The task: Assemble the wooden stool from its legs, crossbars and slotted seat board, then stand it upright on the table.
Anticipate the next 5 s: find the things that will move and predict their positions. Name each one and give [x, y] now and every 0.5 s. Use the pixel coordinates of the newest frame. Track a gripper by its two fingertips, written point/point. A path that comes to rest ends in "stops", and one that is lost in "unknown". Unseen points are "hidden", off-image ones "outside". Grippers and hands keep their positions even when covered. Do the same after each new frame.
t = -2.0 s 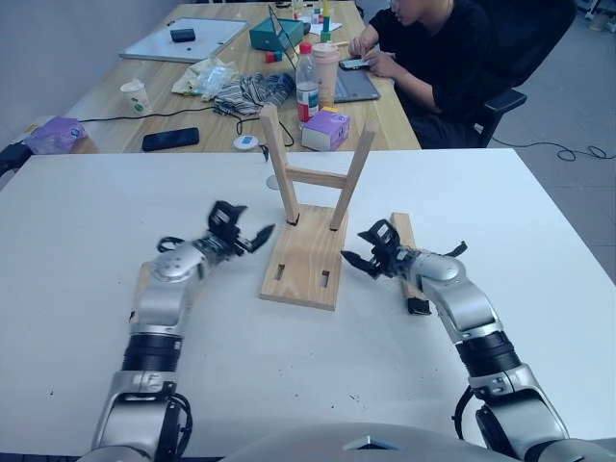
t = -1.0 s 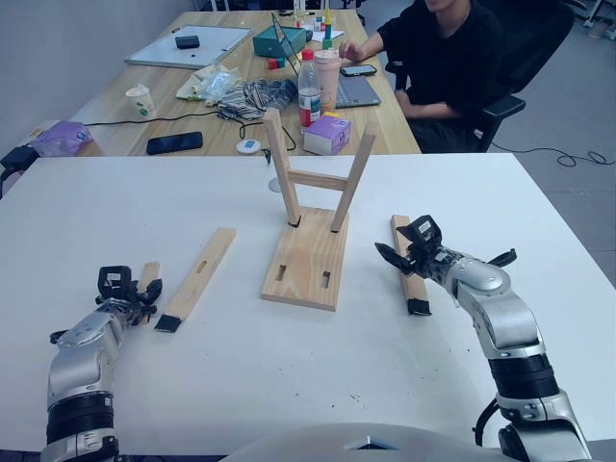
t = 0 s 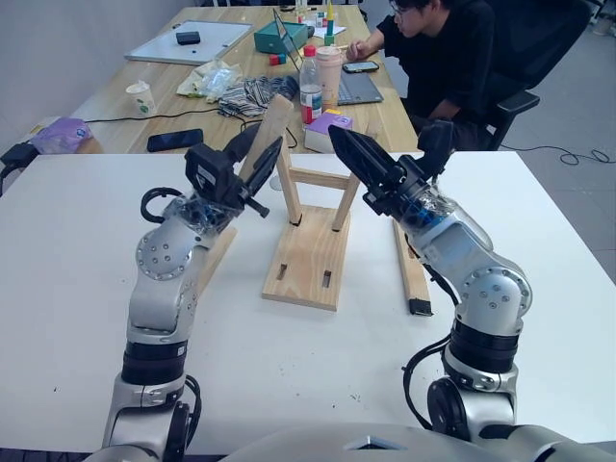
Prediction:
short wooden crossbar: [264, 142] [282, 153] [300, 163] [304, 166] [383, 180] [421, 220] [439, 231] [446, 232] [443, 232] [443, 229] [444, 226]
slotted wooden leg with black tip: [411, 263] [411, 263] [411, 263] [411, 263] [411, 263] [411, 263] [425, 263] [434, 262] [432, 261] [433, 260] [435, 257]
left gripper: [260, 124]/[282, 137] [278, 134]/[299, 151] [297, 144]/[316, 166] [301, 143]/[321, 167] [258, 147]/[294, 177] [219, 144]/[262, 165] [214, 143]/[258, 161] [215, 143]/[259, 162] [217, 144]/[261, 163] [218, 144]/[261, 163] [213, 141]/[256, 159]
right gripper: [329, 126]/[343, 129] [314, 130]/[329, 132] [299, 133]/[315, 134] [302, 131]/[317, 133] [380, 155]/[392, 154] [417, 201]/[429, 199] [436, 213]/[450, 211] [443, 214]/[458, 212] [439, 214]/[454, 212] [439, 212]/[452, 210] [439, 209]/[451, 207]

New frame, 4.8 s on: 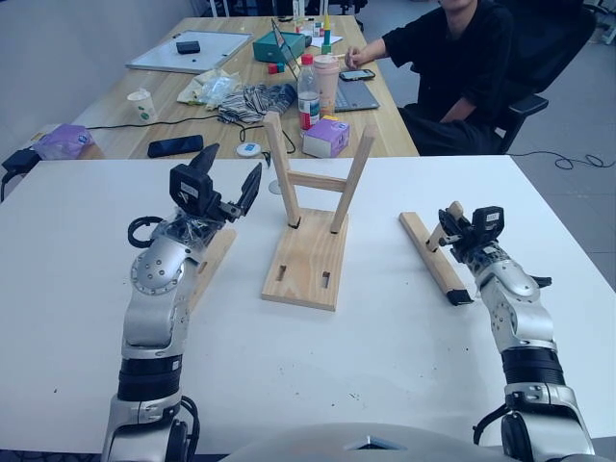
short wooden crossbar: [444, 227] [444, 225] [443, 224] [440, 224] [443, 223] [442, 224] [442, 226] [442, 230] [443, 236] [458, 212] [495, 144]
slotted wooden leg with black tip: [435, 258] [435, 256] [435, 254] [434, 254] [434, 254] [434, 255] [434, 256] [433, 259] [431, 262] [432, 241] [438, 183]
left gripper: [218, 143]/[261, 163] [205, 136]/[250, 152] [195, 134]/[242, 148] [191, 139]/[237, 151] [191, 139]/[237, 151] [190, 140]/[235, 152] [190, 139]/[236, 151] [185, 143]/[230, 153] [178, 149]/[222, 155] [198, 165]/[238, 171] [260, 197]/[290, 209]
right gripper: [439, 210]/[451, 208] [439, 208]/[451, 207] [437, 207]/[450, 206] [432, 207]/[447, 206] [437, 207]/[449, 206] [436, 209]/[449, 208] [434, 218]/[448, 216] [432, 240]/[449, 234] [430, 265]/[450, 254] [434, 261]/[455, 247] [445, 215]/[466, 198]

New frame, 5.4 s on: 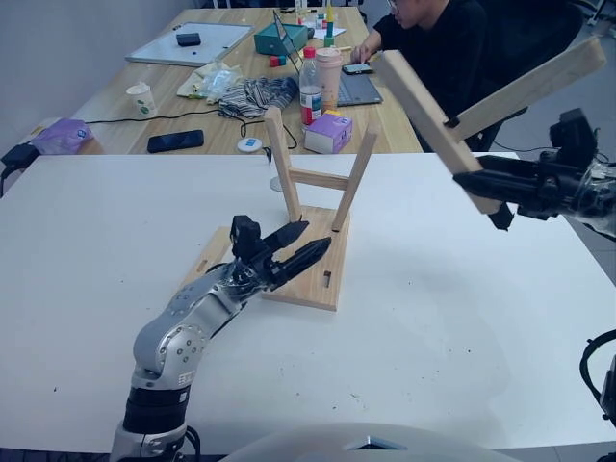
wooden stool seat with two legs attached: [311, 232] [311, 232] [311, 232] [311, 232] [311, 232] [311, 232] [311, 232] [338, 245] [348, 247] stops
short wooden crossbar: [525, 90] [472, 128] [435, 155] [425, 161] [413, 162] [352, 190] [302, 222] [306, 244] [323, 218] [329, 247] [347, 259]
slotted wooden leg with black tip: [443, 138] [394, 177] [360, 204] [350, 209] [337, 202] [289, 209] [251, 222] [254, 261] [266, 233] [270, 255] [287, 256]
left gripper: [309, 222]/[331, 239] [336, 212]/[361, 224] [358, 200]/[380, 211] [368, 188]/[381, 200] [358, 186]/[367, 197] [310, 199]/[317, 214] [272, 218]/[278, 236] [274, 251]/[284, 273] [290, 225]/[299, 248] [299, 248]/[303, 273] [315, 254]/[317, 280]
right gripper: [453, 177]/[475, 159] [414, 216]/[432, 194] [387, 244]/[400, 219] [378, 250]/[389, 226] [378, 244]/[391, 222] [396, 242]/[404, 224] [410, 240]/[414, 226] [406, 240]/[412, 227] [406, 241]/[413, 229] [404, 241]/[410, 231] [403, 246]/[410, 236]

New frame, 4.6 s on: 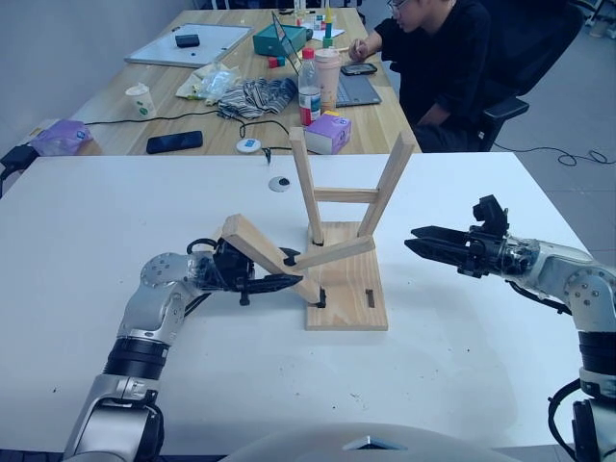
wooden stool seat with two legs attached: [346, 248] [347, 248] [352, 245] [353, 245] [352, 251] [317, 257] stops
short wooden crossbar: [330, 253] [351, 261] [372, 266] [373, 261] [378, 278] [326, 284] stops
slotted wooden leg with black tip: [270, 259] [292, 255] [320, 257] [323, 250] [323, 271] [268, 270] [267, 272] stops
slotted wooden leg with black tip: [197, 278] [197, 278] [197, 278] hidden [197, 278] [193, 283] [195, 281] [196, 280] [187, 206] [171, 85] [228, 44]
left gripper: [300, 253]/[303, 278] [319, 254]/[321, 280] [338, 257]/[342, 282] [341, 254]/[345, 276] [343, 269]/[347, 295] [294, 273]/[294, 299] [247, 271]/[257, 291] [201, 269]/[221, 283] [173, 195]/[197, 204] [158, 73]/[182, 76] [211, 55]/[234, 59]
right gripper: [403, 242]/[410, 231] [402, 247]/[410, 237] [414, 244]/[423, 238] [425, 251]/[437, 246] [426, 269]/[438, 266] [429, 270]/[441, 269] [428, 270]/[440, 269] [428, 270]/[439, 270] [440, 213]/[452, 214] [460, 120]/[473, 120] [437, 45]/[437, 52]

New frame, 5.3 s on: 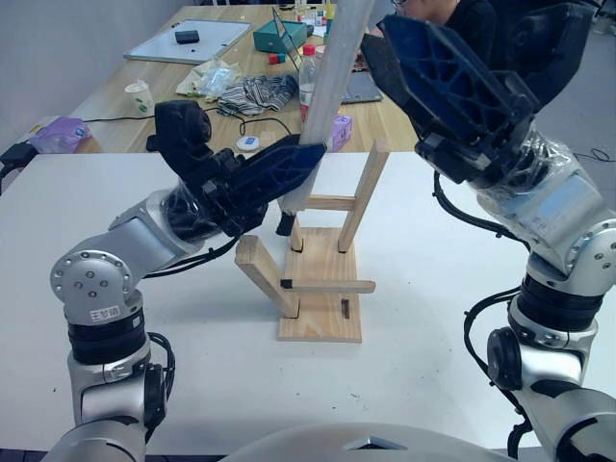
wooden stool seat with two legs attached: [321, 256] [321, 256] [321, 256] [321, 256] [321, 256] [319, 256] [317, 256] [318, 257] [319, 257] [310, 256] [301, 255]
short wooden crossbar: [327, 286] [327, 286] [326, 286] [326, 286] [325, 286] [323, 286] [321, 286] [322, 286] [323, 286] [314, 287] [306, 288]
slotted wooden leg with black tip: [266, 274] [265, 274] [264, 274] [263, 274] [263, 274] [260, 274] [257, 274] [259, 274] [259, 275] [250, 283] [241, 290]
slotted wooden leg with black tip: [327, 91] [346, 111] [366, 120] [392, 174] [419, 228] [399, 244] [391, 252] [405, 266] [401, 271] [384, 269] [367, 267]
left gripper: [303, 137]/[326, 146] [322, 177]/[344, 201] [323, 192]/[341, 223] [284, 170]/[296, 196] [245, 149]/[251, 168] [251, 149]/[255, 167] [256, 151]/[259, 168] [258, 159]/[261, 177] [259, 170]/[265, 189] [266, 171]/[274, 189] [273, 173]/[283, 189]
right gripper: [383, 17]/[363, 36] [328, 86]/[351, 85] [324, 99]/[348, 94] [360, 157]/[377, 149] [396, 215]/[405, 203] [381, 225]/[389, 216] [374, 236]/[380, 224] [381, 273]/[382, 250] [374, 287]/[372, 259] [360, 290]/[354, 261] [345, 293]/[337, 262]

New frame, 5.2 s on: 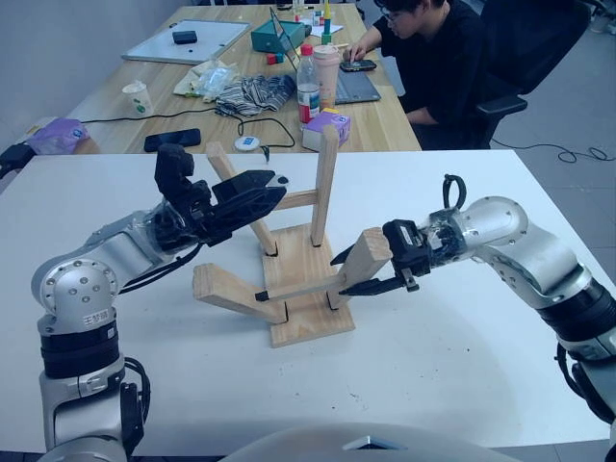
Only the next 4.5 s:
wooden stool seat with two legs attached: [297, 254] [300, 253] [300, 254] [300, 255] [308, 255] [333, 250] [332, 247] [330, 248] [327, 256] [334, 287]
short wooden crossbar: [302, 289] [309, 283] [312, 280] [314, 279] [334, 268] [386, 232] [385, 229] [384, 228] [378, 226] [357, 249]
slotted wooden leg with black tip: [238, 294] [247, 284] [252, 278] [255, 279] [290, 279] [392, 264] [389, 261] [388, 258] [387, 246] [374, 226]
slotted wooden leg with black tip: [360, 267] [364, 264] [366, 263] [367, 261] [377, 245] [393, 199] [392, 198] [389, 199] [381, 203] [368, 220]
left gripper: [275, 173]/[287, 190] [269, 174]/[281, 190] [216, 150]/[228, 158] [147, 121]/[158, 121] [166, 148]/[174, 150] [211, 203]/[220, 210] [250, 253]/[267, 286] [275, 254]/[290, 280] [276, 255]/[290, 270] [279, 258]/[287, 263]
right gripper: [339, 294]/[330, 263] [354, 315]/[350, 289] [355, 326]/[360, 303] [339, 311]/[357, 295] [338, 283]/[359, 274] [375, 257]/[385, 241] [398, 282]/[404, 259] [352, 293]/[358, 273] [353, 286]/[361, 272] [356, 267]/[363, 261]

